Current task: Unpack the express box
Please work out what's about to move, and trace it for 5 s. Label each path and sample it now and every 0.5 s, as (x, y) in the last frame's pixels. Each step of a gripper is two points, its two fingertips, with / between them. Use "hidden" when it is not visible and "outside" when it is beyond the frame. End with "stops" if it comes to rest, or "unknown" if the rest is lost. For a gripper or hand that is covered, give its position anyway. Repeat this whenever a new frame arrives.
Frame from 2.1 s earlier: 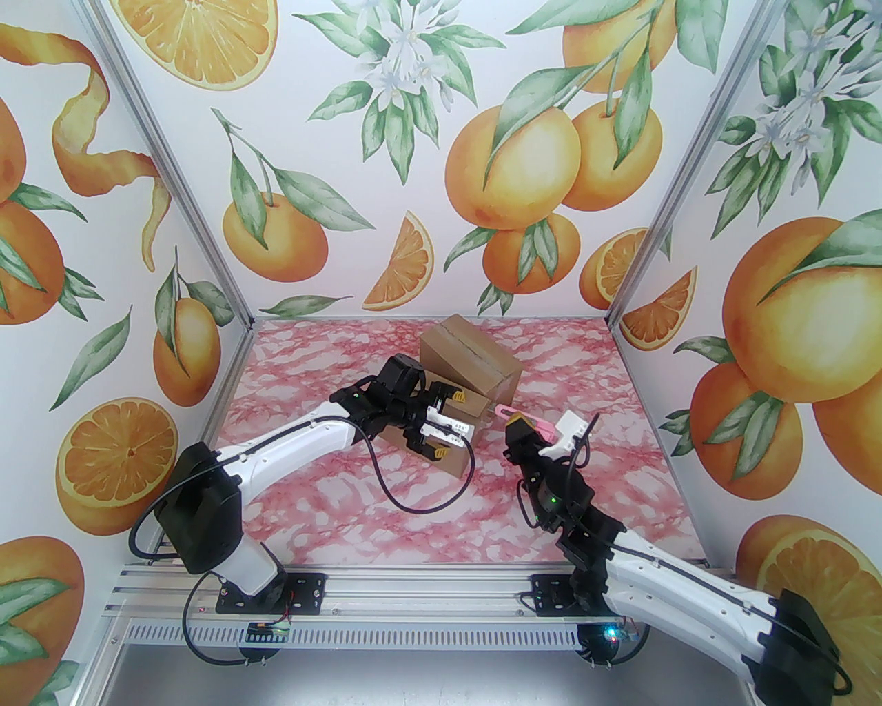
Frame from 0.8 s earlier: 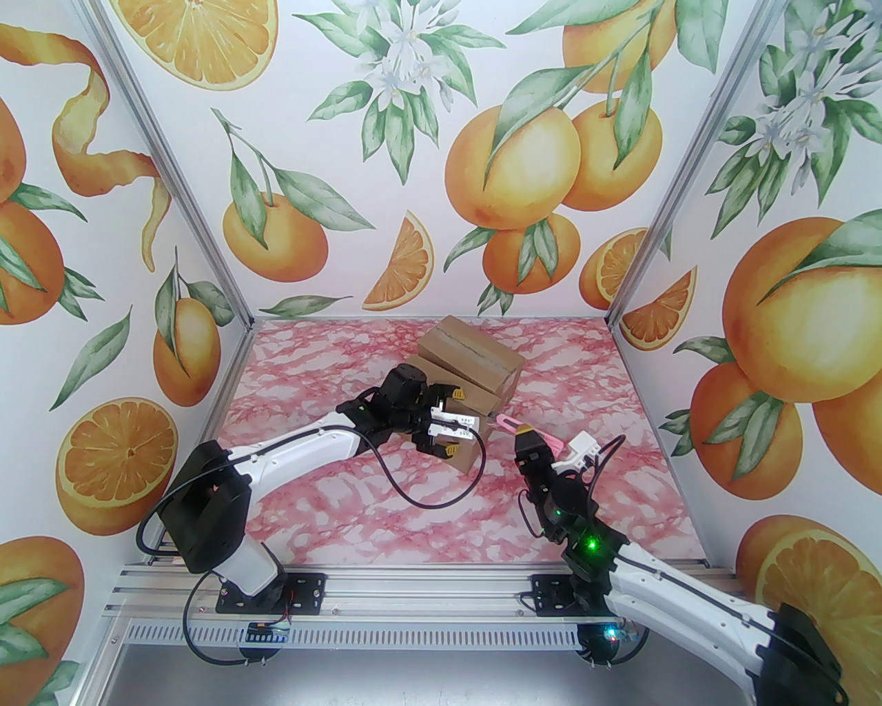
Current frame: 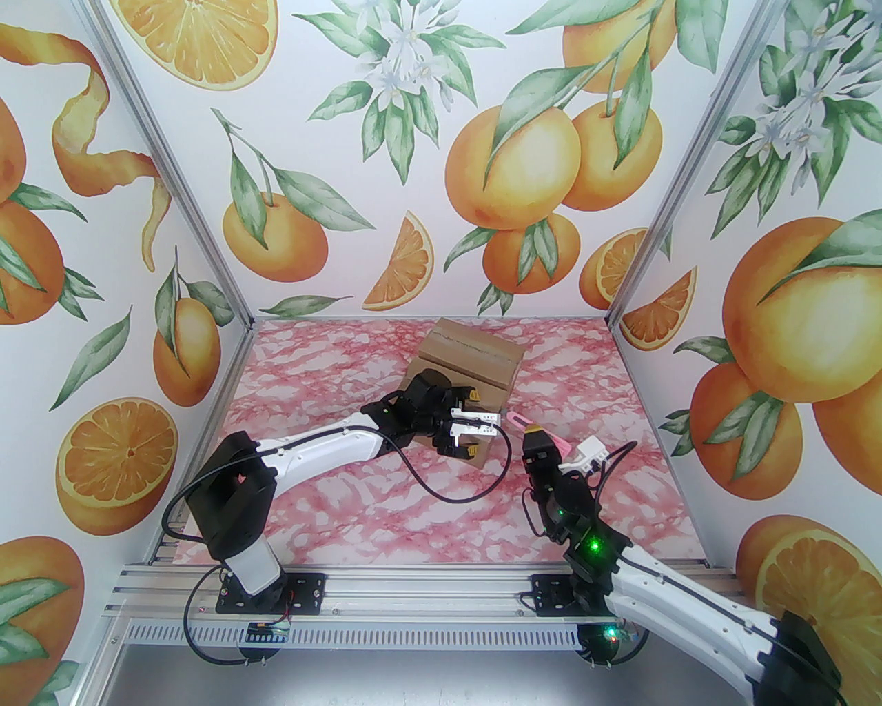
taped cardboard box: (449, 408) (449, 408) (446, 408) (443, 407) (437, 408) (414, 412) (391, 417) (376, 419) (371, 420) (365, 413) (363, 410)
pink utility knife: (539, 433) (542, 437) (534, 430) (527, 423) (521, 418) hidden hidden hidden hidden hidden hidden
left gripper: (478, 396)/(477, 451) (478, 396)/(478, 450) (457, 380)/(464, 419) (436, 363)/(451, 389) (415, 353)/(435, 367) (395, 369)/(412, 385) (375, 385)/(389, 402) (363, 383)/(373, 395) (362, 393)/(369, 403) (363, 420)/(370, 429) (359, 394)/(365, 403)
right gripper: (532, 426)/(536, 430) (536, 430)/(540, 434) (524, 427)/(529, 428) (511, 423)/(519, 423) (498, 418)/(506, 415) (480, 404)/(488, 401) (462, 390)/(470, 388) (446, 399)/(454, 396) (417, 416)/(426, 412) (390, 386)/(398, 382) (408, 383)/(416, 379)

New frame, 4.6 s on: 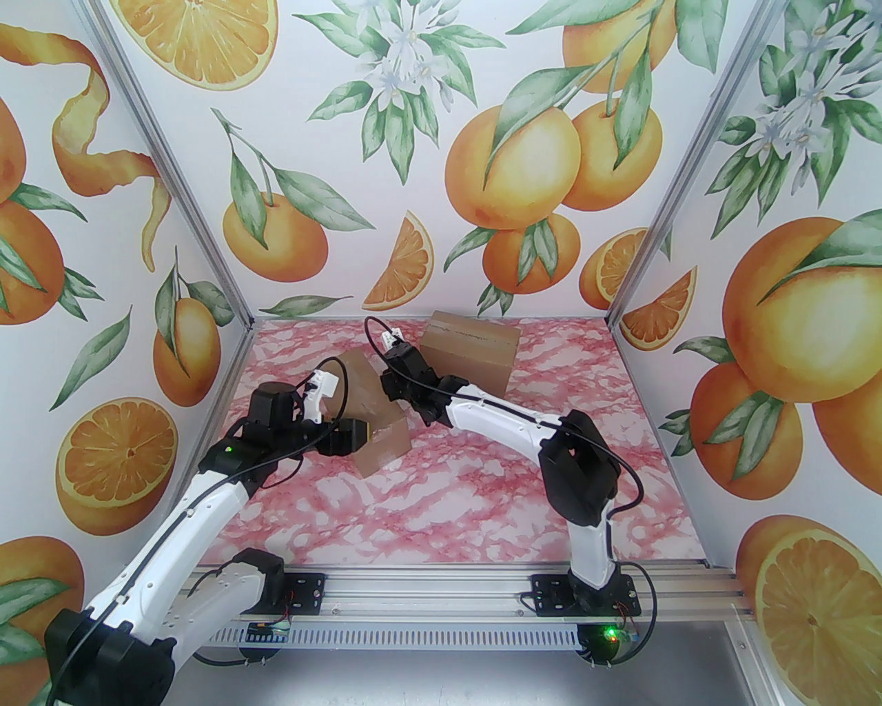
pink utility knife: hidden hidden (449, 383) hidden hidden (462, 396) (459, 400) (456, 405) stops
left gripper: (364, 426)/(371, 434) (358, 386)/(364, 395) (351, 358)/(357, 366) (345, 376)/(350, 385) (347, 379)/(354, 392) (365, 386)/(376, 451) (379, 390)/(383, 452) (393, 394)/(390, 453) stops
right gripper: (384, 378)/(393, 374) (414, 384)/(422, 381) (431, 395)/(439, 392) (401, 426)/(409, 422) (446, 405)/(455, 403) (453, 396)/(459, 393) (451, 400)/(456, 397) (449, 404)/(453, 401) stops

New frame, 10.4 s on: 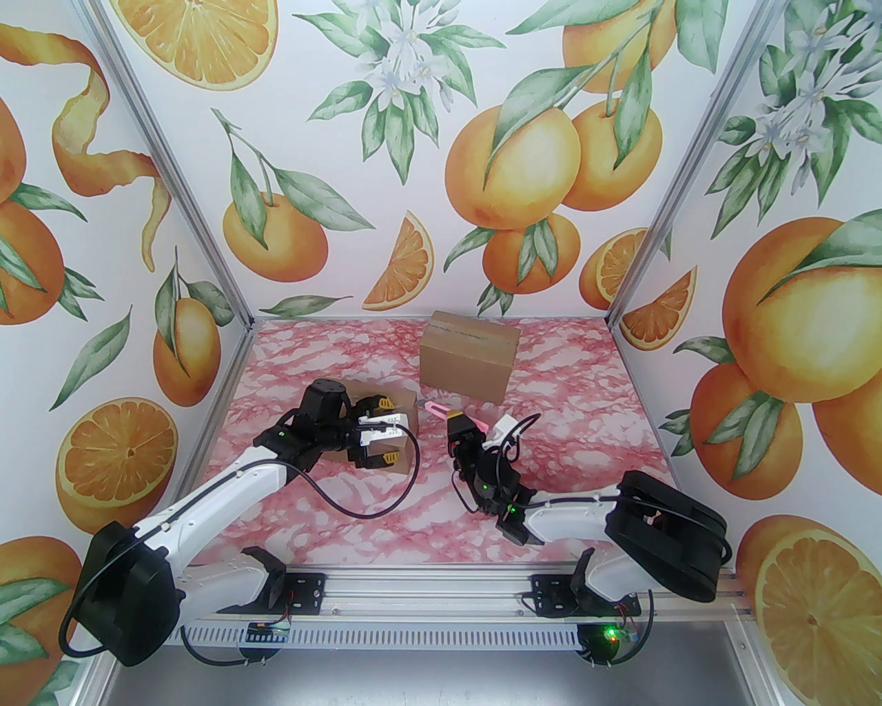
left gripper: (394, 403)/(397, 458) (394, 403)/(397, 458) (394, 403)/(398, 458) (394, 402)/(398, 457) (394, 401)/(399, 455) (395, 397)/(402, 448) (397, 397)/(404, 448) (399, 397)/(406, 448) (401, 395)/(410, 446) (398, 389)/(411, 437) (395, 392)/(406, 439)

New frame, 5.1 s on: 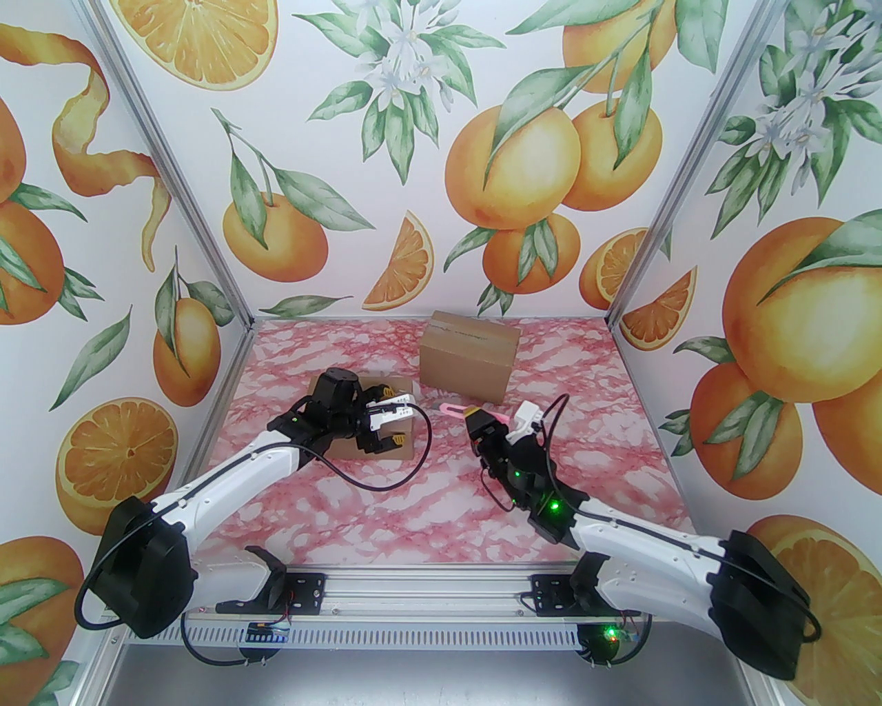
pink utility knife: (473, 415) (459, 411) (460, 415) (460, 416) (456, 415) (451, 415) (450, 415) (449, 415) (447, 413) stops
left gripper: (394, 393)/(405, 440) (400, 401)/(407, 447) (398, 403)/(407, 451) (398, 404)/(407, 452) (399, 403)/(405, 451) (402, 402)/(405, 453) (375, 389)/(392, 438) (335, 385)/(346, 396) (324, 391)/(332, 403) (316, 394)/(323, 406) (313, 392)/(321, 403)
right gripper: (469, 412)/(474, 411) (455, 411)/(460, 408) (456, 415)/(462, 412) (456, 416)/(462, 413) (453, 415)/(458, 413) (449, 414)/(454, 411) (447, 414)/(453, 411) (446, 414)/(452, 411) (443, 413)/(449, 410) stops

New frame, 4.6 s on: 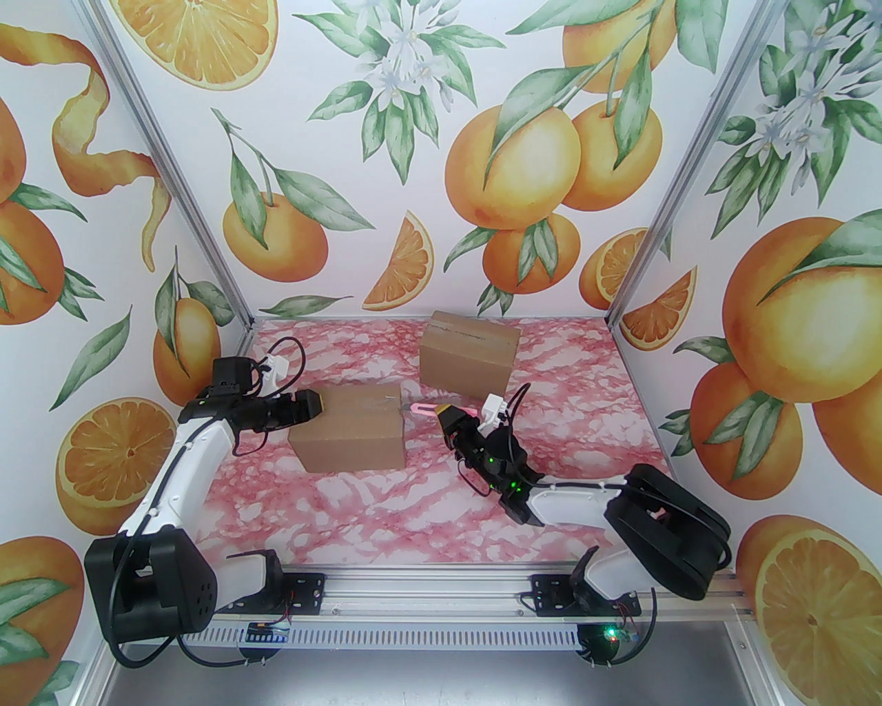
pink utility knife: (444, 411) (442, 411) (441, 414) (448, 413) (446, 410) (443, 410) (440, 410) (436, 411) (446, 406) (469, 400) (472, 398)
left gripper: (316, 394)/(322, 405) (313, 392)/(321, 403) (316, 392)/(324, 403) (321, 394)/(330, 406) (326, 391)/(345, 417) (369, 407)/(377, 465) (386, 407)/(388, 466) (389, 401)/(395, 449) (387, 399)/(394, 451) (382, 403)/(386, 462) (379, 404)/(382, 457)
right gripper: (440, 410)/(445, 407) (440, 410)/(445, 407) (438, 412)/(444, 410) (444, 412)/(449, 410) (442, 410)/(447, 407) (439, 410)/(444, 407) (436, 410)/(441, 407) (432, 411)/(438, 408) (442, 406)/(447, 403) (463, 400)/(468, 397) (465, 398)/(470, 395)

